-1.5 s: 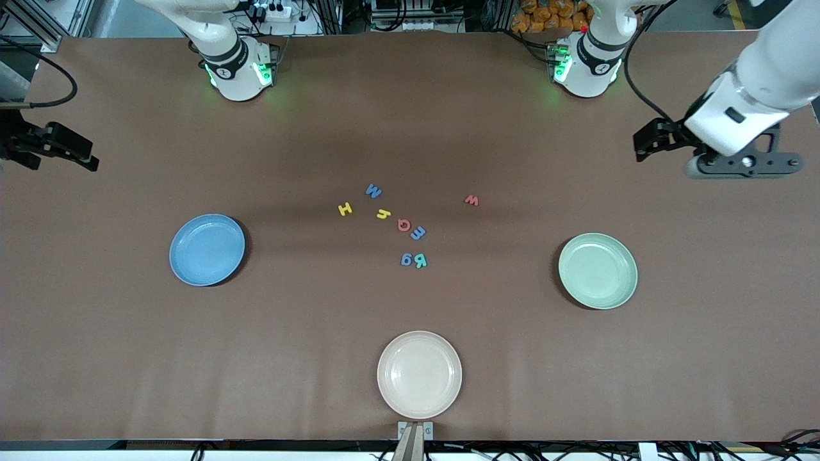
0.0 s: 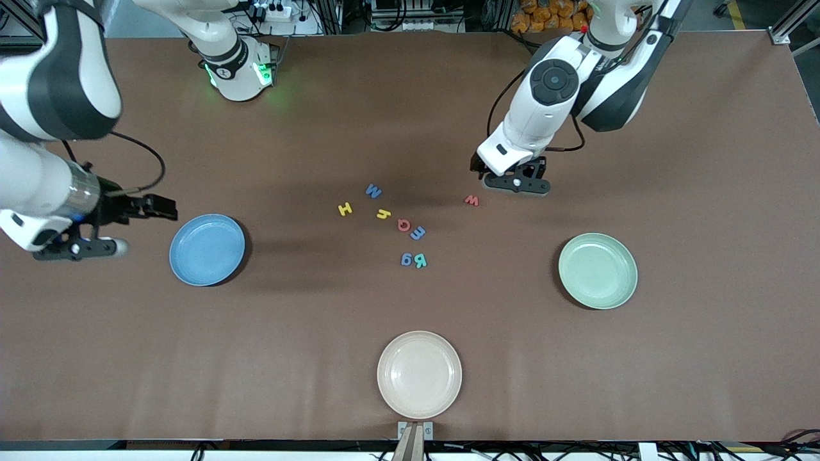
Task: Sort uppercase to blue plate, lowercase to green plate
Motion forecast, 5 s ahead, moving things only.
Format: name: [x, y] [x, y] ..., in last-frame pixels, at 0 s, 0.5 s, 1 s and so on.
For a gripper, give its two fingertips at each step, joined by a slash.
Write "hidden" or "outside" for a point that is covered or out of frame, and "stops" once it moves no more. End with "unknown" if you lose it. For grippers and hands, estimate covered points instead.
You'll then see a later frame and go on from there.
robot's left gripper: [481, 177]/[518, 182] [463, 179]/[498, 184] [449, 177]/[482, 182] [453, 182]/[484, 186] [456, 190]/[485, 193] [458, 193]/[485, 196] [458, 196]/[486, 200] stops
robot's right gripper: [132, 220]/[176, 217] [191, 250]/[231, 243] [218, 253]/[257, 243] [226, 256]/[264, 247] [218, 261]/[258, 252] [221, 264]/[261, 255] [231, 270]/[270, 262] [249, 266]/[287, 260] [249, 266]/[288, 261] [256, 264]/[294, 259] [260, 263]/[297, 258]

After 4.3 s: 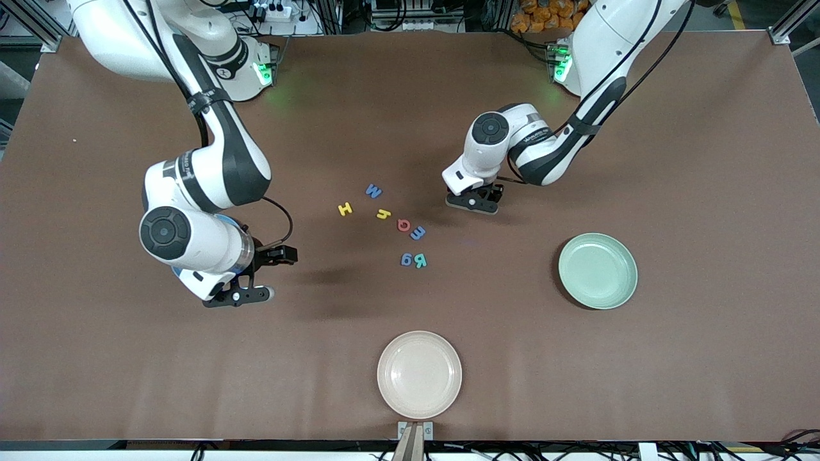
robot's left gripper: [458, 197]/[483, 202] [459, 197]/[482, 202] [463, 200]/[481, 204] [465, 202]/[478, 205] [479, 215]/[493, 217] [513, 228]/[528, 231] [575, 244]/[590, 250] [616, 256]/[630, 262] [611, 268]/[641, 280] [630, 268]/[669, 284] [647, 254]/[692, 267]
robot's right gripper: [252, 265]/[290, 260] [259, 263]/[297, 258] [261, 262]/[299, 258] [265, 261]/[302, 256] [271, 260]/[309, 255] [300, 256]/[337, 247] [326, 251]/[362, 242] [321, 264]/[358, 252] [312, 271]/[349, 257] [314, 269]/[351, 254] [355, 248]/[387, 231]

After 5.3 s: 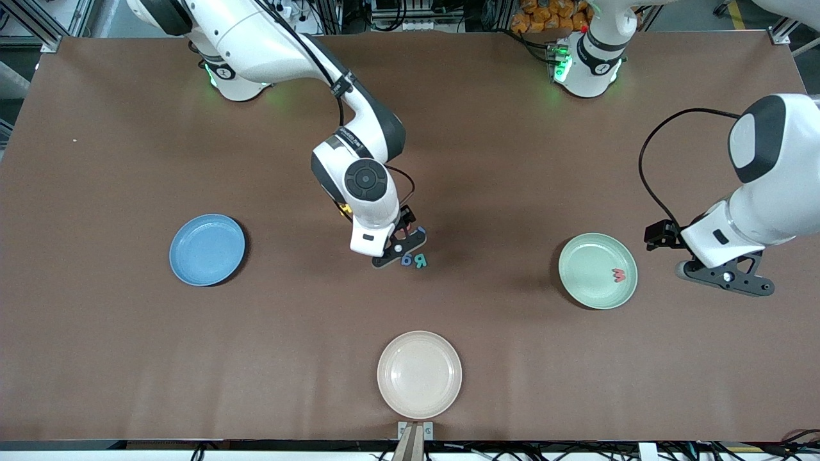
robot's left gripper: [651, 247]/[699, 259] [657, 234]/[707, 244] [655, 231]/[705, 241] [654, 227]/[704, 236] [661, 220]/[714, 227] [660, 220]/[713, 225] [658, 219]/[711, 225] [652, 218]/[705, 224] [647, 218]/[699, 225] stops
robot's right gripper: [371, 246]/[402, 228] [386, 238]/[413, 219] [385, 235]/[411, 217] [386, 231]/[412, 213] [389, 232]/[414, 214] [389, 235]/[414, 217] [388, 238]/[414, 220] [387, 237]/[413, 220] [388, 234]/[415, 218] [396, 231]/[411, 223] [398, 231]/[409, 225]

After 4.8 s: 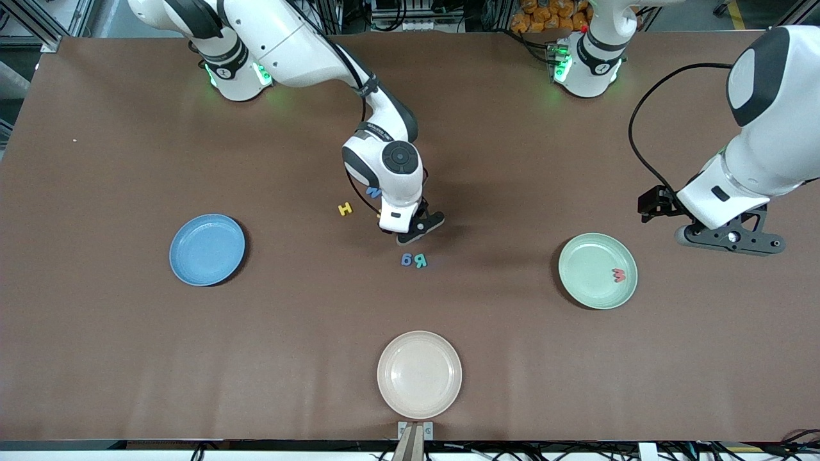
robot's left gripper: [645, 219]/[697, 226] [645, 219]/[696, 226] [616, 215]/[666, 223] [516, 199]/[562, 204] [442, 201]/[483, 197] [411, 210]/[446, 196] [398, 218]/[427, 198] [384, 216]/[408, 195] [381, 226]/[400, 202] [377, 227]/[392, 204] [376, 228]/[390, 207]
robot's right gripper: [398, 231]/[408, 224] [393, 241]/[404, 235] [330, 281]/[344, 278] [249, 292]/[263, 292] [208, 277]/[222, 277] [202, 251]/[215, 251] [188, 247]/[216, 247] [210, 262]/[246, 257] [235, 261]/[271, 254] [231, 265]/[267, 260] [231, 265]/[266, 259]

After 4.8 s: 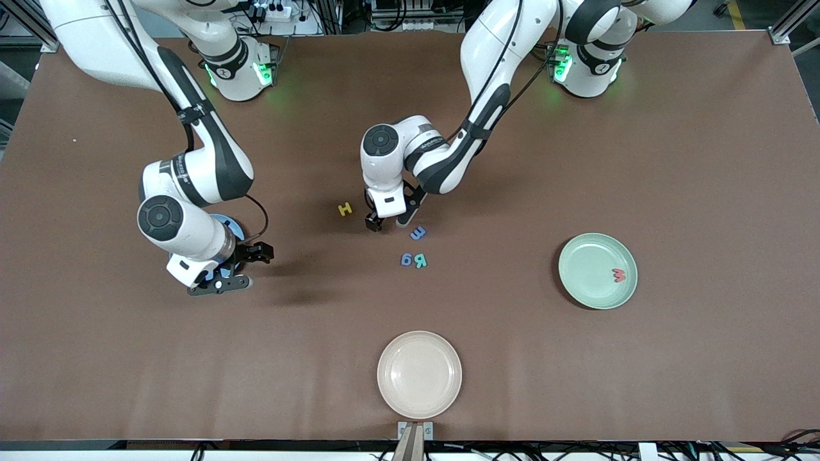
small yellow lowercase letter: hidden hidden [383, 215] hidden hidden hidden hidden hidden [584, 259] stops
robot's left gripper: [377, 227]/[391, 206] [377, 225]/[387, 210] [377, 221]/[382, 214] [382, 226]/[387, 219] [428, 239]/[436, 232] [532, 260]/[542, 256] [586, 259]/[596, 257] [581, 260]/[601, 258] [591, 264]/[633, 260] [612, 239]/[660, 238] [615, 231]/[664, 231]
robot's right gripper: [230, 265]/[266, 260] [231, 265]/[267, 259] [231, 265]/[267, 259] [232, 265]/[267, 259] [241, 264]/[277, 260] [287, 261]/[323, 261] [349, 253]/[384, 258] [396, 255]/[429, 261] [409, 260]/[441, 266] [413, 259]/[444, 265] [400, 265]/[430, 271]

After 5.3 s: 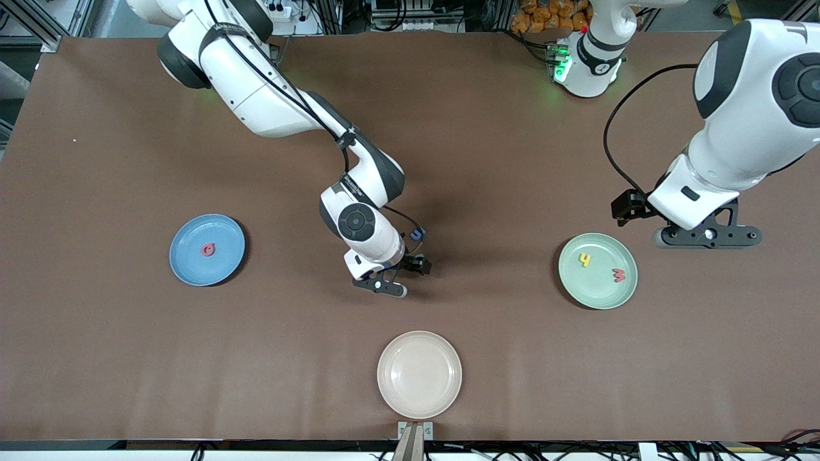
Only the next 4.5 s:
robot's left gripper: [621, 222]/[672, 222] [612, 216]/[663, 217] [609, 216]/[659, 217] [608, 215]/[658, 217] [603, 213]/[652, 215] [601, 213]/[651, 215] [601, 213]/[651, 215] [601, 212]/[651, 215] [599, 212]/[649, 214] [576, 212]/[625, 216]
robot's right gripper: [391, 264]/[422, 270] [399, 255]/[432, 256] [397, 258]/[431, 256] [403, 259]/[435, 256] [403, 259]/[436, 257] [401, 261]/[433, 259] [403, 261]/[433, 259] [412, 263]/[423, 262] [405, 267]/[415, 266] [332, 287]/[344, 286]

